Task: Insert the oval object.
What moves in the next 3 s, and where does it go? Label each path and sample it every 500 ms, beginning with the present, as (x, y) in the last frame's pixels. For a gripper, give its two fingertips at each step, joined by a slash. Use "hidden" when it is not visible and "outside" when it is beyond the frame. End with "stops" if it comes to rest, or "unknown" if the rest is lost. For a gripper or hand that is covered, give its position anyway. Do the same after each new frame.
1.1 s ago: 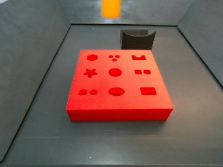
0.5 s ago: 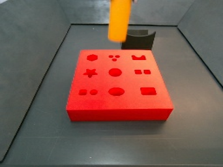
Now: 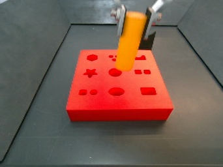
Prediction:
orange oval peg: (130, 41) (126, 53) (125, 62) (122, 69) (117, 76) (116, 85) (117, 90)
gripper: (141, 34)/(120, 33) (136, 51)/(117, 49) (135, 59)/(116, 58) (132, 64)/(114, 63) (125, 72)/(107, 71) (124, 78)/(107, 78) (125, 87)/(108, 86)

